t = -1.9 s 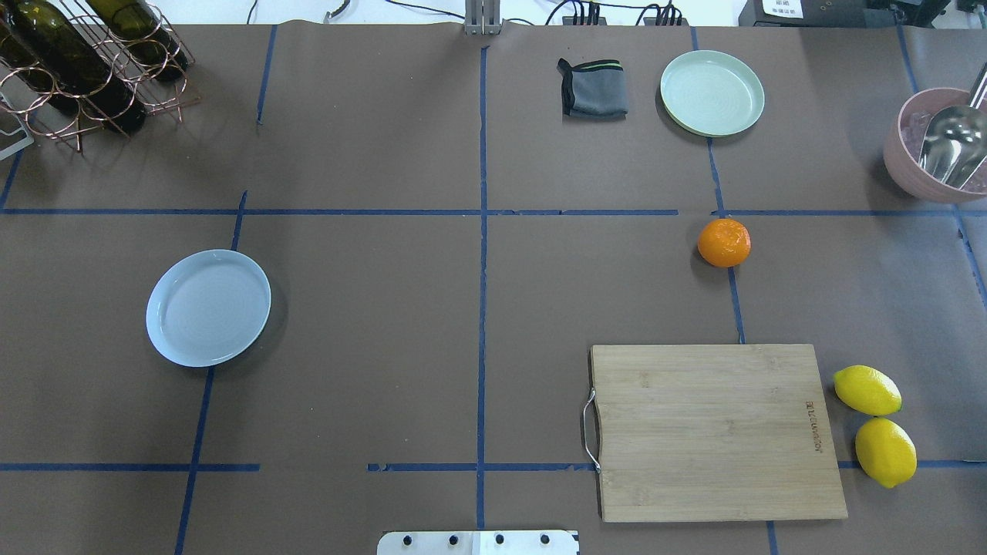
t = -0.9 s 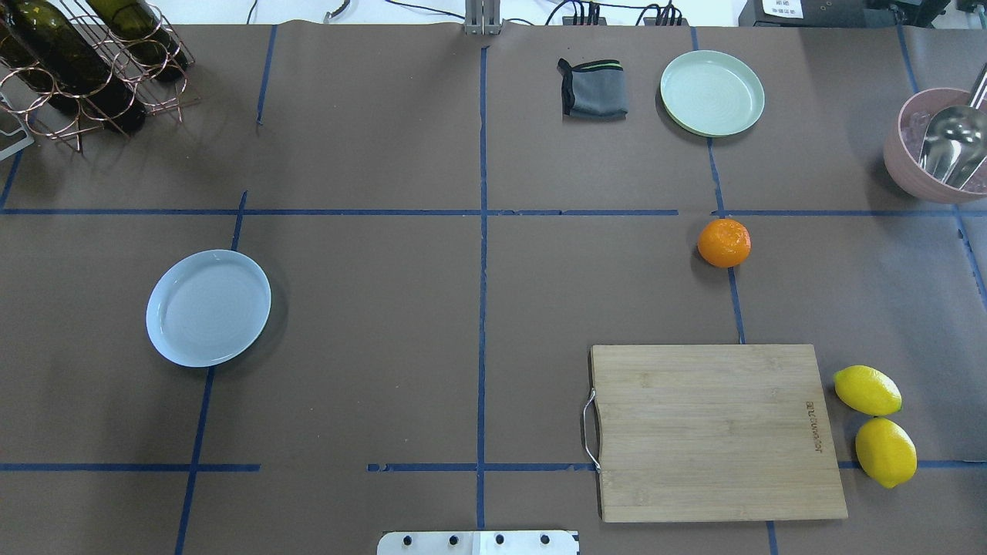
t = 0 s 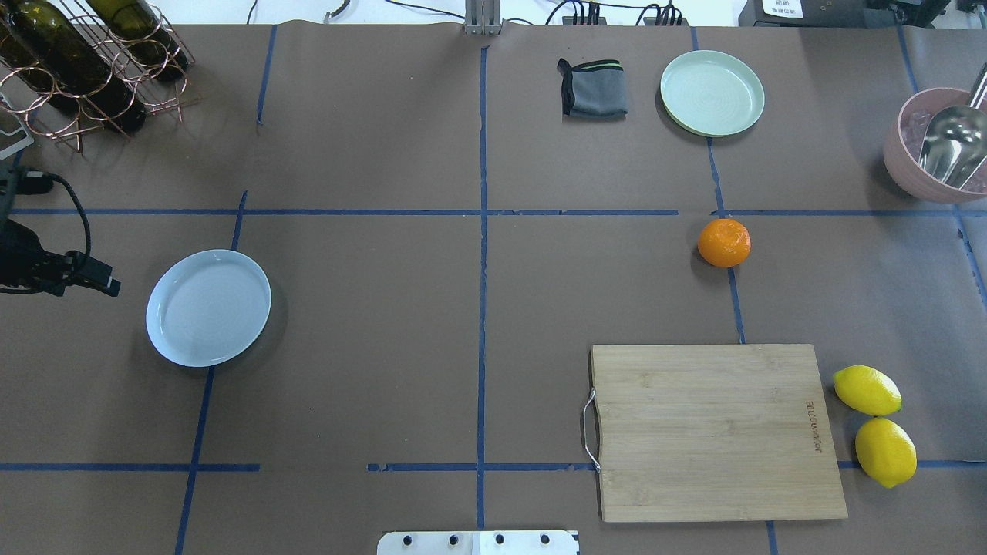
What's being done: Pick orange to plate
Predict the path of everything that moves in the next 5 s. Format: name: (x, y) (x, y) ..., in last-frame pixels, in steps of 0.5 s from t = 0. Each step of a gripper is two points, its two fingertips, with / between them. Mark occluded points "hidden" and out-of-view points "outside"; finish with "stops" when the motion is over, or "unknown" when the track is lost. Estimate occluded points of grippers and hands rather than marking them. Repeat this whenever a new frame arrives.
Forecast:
light blue plate: (208, 307) (208, 307) (208, 307) (212, 307) (244, 308) (392, 279) (486, 294) (501, 302) stops
robot's left gripper: (59, 288)/(110, 289) (100, 303)/(144, 305) (134, 296)/(170, 298) (158, 303)/(164, 303) (188, 302)/(189, 302) (337, 286)/(338, 286) (431, 307)/(432, 306) (432, 311)/(450, 306) (371, 297)/(423, 279) (357, 296)/(409, 277) (355, 296)/(408, 277)
robot's right gripper: outside outside outside outside outside outside outside outside (864, 285)/(915, 278) (751, 254)/(804, 249) (709, 238)/(762, 233)

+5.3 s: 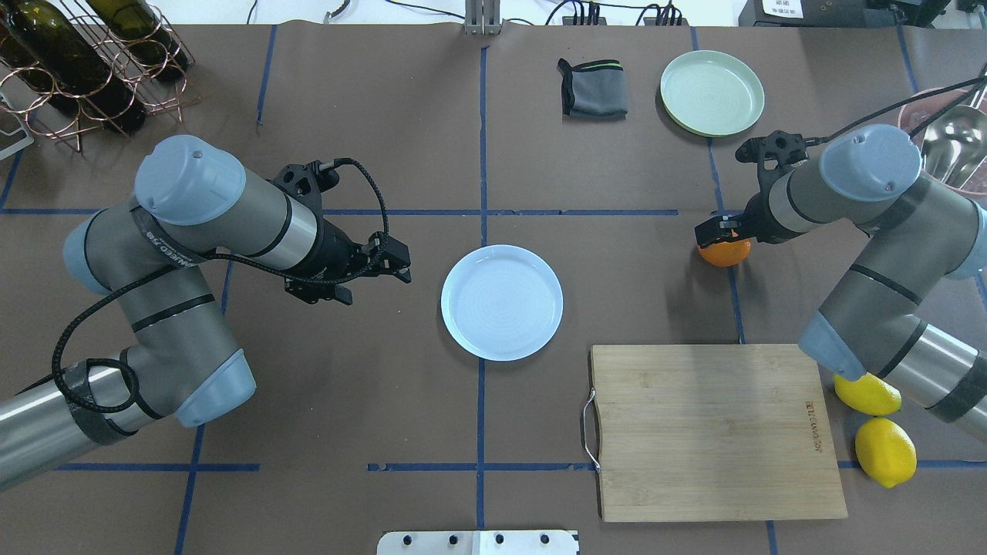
orange: (723, 242) (726, 243) (725, 244) (634, 270) (541, 298) (505, 302) stops
robot's left gripper: (352, 297)/(405, 277) (351, 297)/(404, 278) (351, 296)/(404, 277) (324, 279)/(378, 261) (265, 275)/(319, 266) (261, 274)/(316, 265) (264, 274)/(318, 265) (264, 274)/(318, 265) (262, 274)/(316, 264) (188, 265)/(240, 269) outside/(36, 252)
robot's right gripper: (702, 242)/(754, 236) (698, 241)/(749, 235) (698, 241)/(747, 236) (650, 239)/(694, 239) (505, 286)/(551, 295) (480, 287)/(526, 298) (483, 283)/(528, 293) (477, 285)/(531, 296) (474, 275)/(530, 288) (550, 227)/(610, 245) (771, 171)/(832, 181)

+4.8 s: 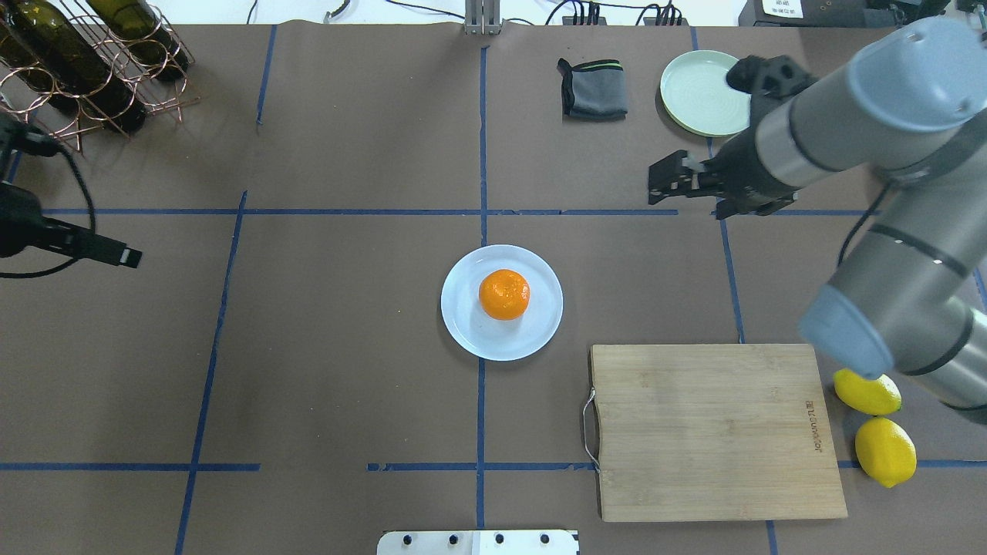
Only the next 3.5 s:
robot's left gripper: (83, 244)/(134, 260) outside outside outside outside outside outside outside
robot's right gripper: (657, 196)/(719, 210) (889, 174)/(950, 176) outside outside outside outside outside outside

